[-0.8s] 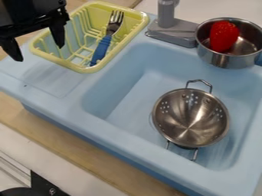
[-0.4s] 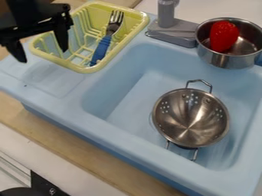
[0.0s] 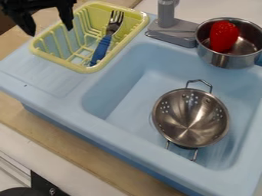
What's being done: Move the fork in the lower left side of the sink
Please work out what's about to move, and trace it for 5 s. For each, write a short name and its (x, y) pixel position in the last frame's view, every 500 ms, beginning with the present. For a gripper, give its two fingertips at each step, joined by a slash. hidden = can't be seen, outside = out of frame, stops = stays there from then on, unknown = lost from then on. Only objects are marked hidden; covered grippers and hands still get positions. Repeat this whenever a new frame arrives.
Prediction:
blue-handled fork: (106, 39) (106, 39) (106, 39) (106, 39) (106, 39) (105, 40) (101, 40) (102, 41) (92, 27) (76, 12) (64, 28)
black robot gripper: (32, 35)/(70, 30) (52, 35)/(85, 34) (65, 41)/(96, 41) (75, 46)/(104, 47) (77, 47)/(106, 47) (83, 49)/(108, 49) (92, 52)/(106, 52) (95, 51)/(106, 53) (86, 34)/(96, 36) (71, 19)/(82, 19) (60, 36)/(71, 34)

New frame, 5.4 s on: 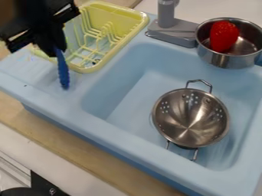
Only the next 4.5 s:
blue-handled fork: (56, 47) (48, 49) (46, 50) (40, 52) (38, 56) (41, 62) (41, 66) (40, 70) (41, 72) (41, 72)
black robot gripper: (53, 56)/(64, 51) (48, 62)/(57, 54) (50, 63)/(58, 54) (46, 65)/(52, 55) (46, 70)/(52, 60) (47, 73)/(58, 56) (45, 76)/(61, 53) (41, 77)/(61, 51) (36, 69)/(61, 45) (37, 53)/(70, 34)

